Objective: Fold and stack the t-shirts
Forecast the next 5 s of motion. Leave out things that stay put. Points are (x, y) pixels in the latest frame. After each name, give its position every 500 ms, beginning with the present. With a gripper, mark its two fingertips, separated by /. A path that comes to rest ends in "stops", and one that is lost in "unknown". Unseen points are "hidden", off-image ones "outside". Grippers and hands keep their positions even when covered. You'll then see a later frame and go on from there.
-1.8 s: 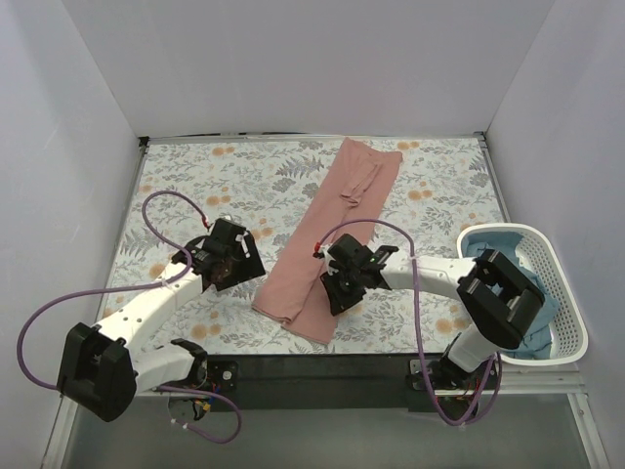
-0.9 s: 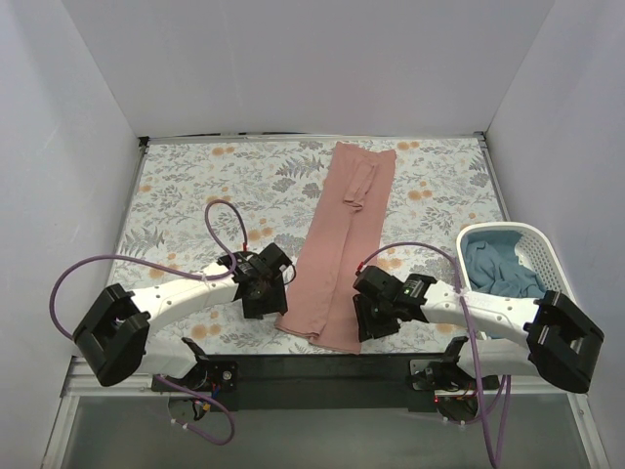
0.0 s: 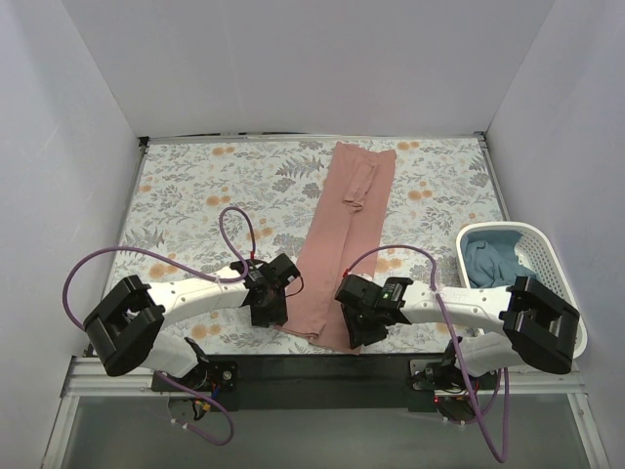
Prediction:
pink printed t-shirt: (341, 247) (341, 247) (337, 269) (338, 261) (338, 239) (338, 232) (338, 232) (338, 232) (337, 233) (333, 244) (331, 245)
robot's left gripper: (269, 326)/(282, 324) (278, 326)/(281, 326) (276, 358)/(279, 358) (296, 323)/(298, 323) (300, 249)/(303, 249) (301, 232)/(303, 232) (287, 234)/(312, 230) (311, 275)/(321, 274) (311, 282)/(320, 280) (307, 294)/(318, 292) (300, 290)/(309, 287)
robot's right gripper: (352, 346)/(364, 343) (357, 346)/(358, 346) (369, 362)/(369, 362) (375, 330)/(375, 330) (376, 258)/(376, 258) (380, 243)/(380, 243) (376, 238)/(383, 238) (351, 250)/(354, 250) (337, 255)/(338, 255) (337, 201)/(341, 200) (342, 275)/(346, 275)

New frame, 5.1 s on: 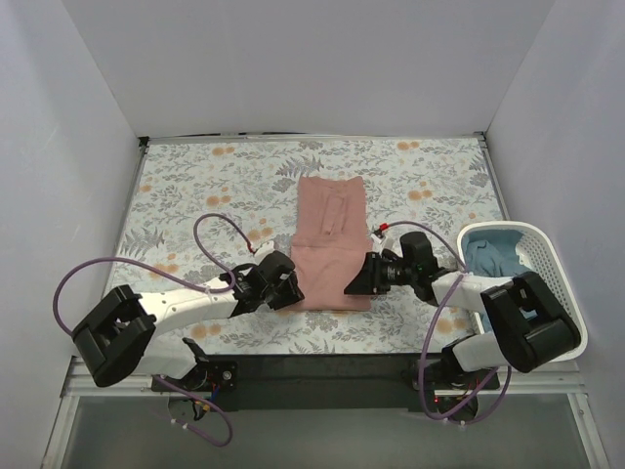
robot's left gripper: (295, 299)/(303, 296) (280, 311)/(286, 307) (276, 304)/(287, 296) (277, 298)/(289, 290) (301, 245)/(307, 241) (300, 242)/(306, 237) (283, 250)/(307, 243) (268, 296)/(298, 292) (268, 300)/(297, 297) (268, 304)/(297, 300) (276, 304)/(294, 301)
robot's right gripper: (344, 289)/(348, 289) (349, 300)/(352, 301) (309, 307)/(313, 309) (309, 295)/(312, 297) (335, 245)/(339, 247) (344, 247)/(348, 250) (349, 260)/(363, 259) (357, 316)/(372, 312) (358, 315)/(370, 312) (361, 317)/(361, 317) (361, 317)/(361, 317)

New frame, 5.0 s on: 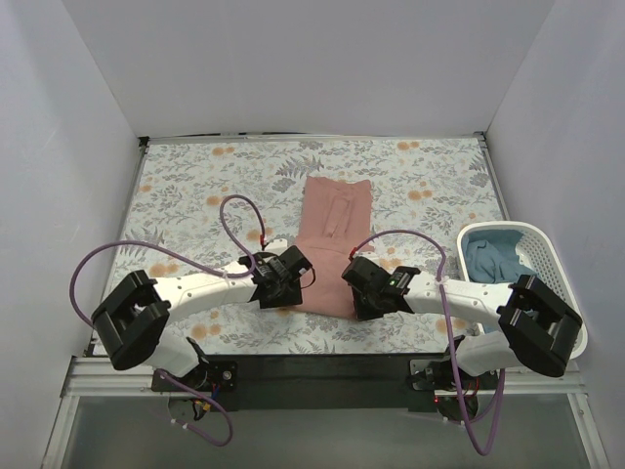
pink printed t-shirt: (330, 248) (331, 249) (331, 263) (323, 294) (323, 267) (324, 255) (323, 248) stops
robot's left gripper: (276, 304)/(294, 301) (283, 307)/(293, 306) (289, 327)/(292, 327) (287, 357)/(290, 356) (287, 267)/(290, 266) (282, 227)/(284, 226) (278, 227)/(292, 220) (288, 217)/(297, 214) (299, 214)/(305, 211) (294, 212)/(302, 208) (290, 213)/(298, 209)
robot's right gripper: (361, 317)/(361, 317) (361, 317)/(361, 317) (367, 332)/(367, 332) (374, 352)/(374, 352) (366, 265)/(366, 265) (357, 217)/(357, 217) (356, 218)/(357, 218) (350, 210)/(355, 209) (334, 217)/(337, 217) (343, 210)/(345, 212) (343, 216)/(346, 217)

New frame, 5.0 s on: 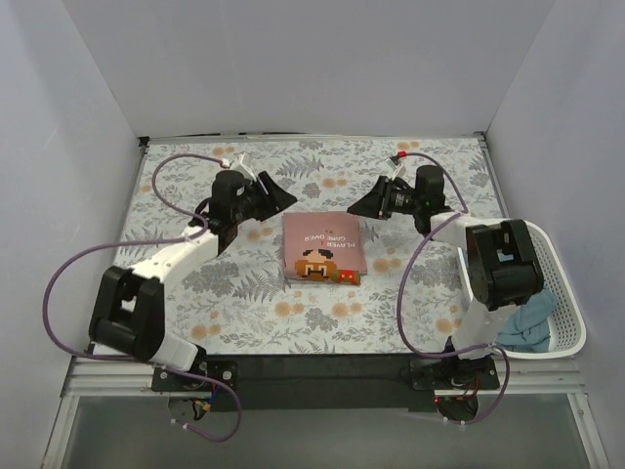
pink printed t-shirt: (323, 248) (321, 248) (321, 248) (321, 248) (321, 248) (330, 245) (396, 211) (402, 208) (405, 207) (419, 199) (450, 182)
robot's left gripper: (287, 206)/(297, 200) (289, 277)/(292, 274) (273, 263)/(284, 255) (234, 224)/(260, 217) (227, 234)/(252, 228) (227, 233)/(253, 228) (228, 235)/(253, 230) (230, 235)/(255, 230) (230, 234)/(255, 229) (231, 234)/(256, 230) (232, 239)/(257, 234)
robot's right gripper: (347, 209)/(349, 211) (334, 273)/(337, 274) (336, 262)/(340, 262) (353, 240)/(368, 240) (346, 257)/(360, 255) (356, 249)/(356, 249) (429, 201)/(437, 199) (378, 212)/(396, 203) (369, 231)/(386, 219) (395, 216)/(395, 216) (432, 186)/(432, 186)

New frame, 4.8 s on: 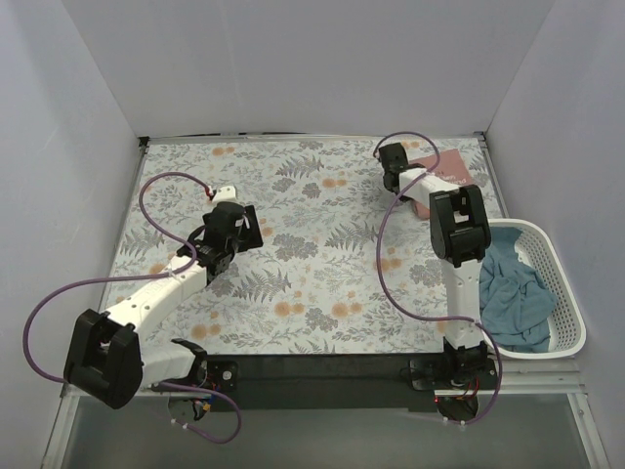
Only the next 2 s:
pink printed t-shirt: (440, 184) (468, 178) stops
robot's left gripper: (232, 237)/(257, 233) (234, 242)/(258, 238) (235, 242)/(259, 238) (233, 236)/(258, 232) (206, 231)/(237, 220)
robot's right gripper: (418, 194)/(418, 194) (443, 185)/(443, 185) (443, 184)/(447, 182) (424, 161)/(442, 156) (458, 187)/(499, 188)

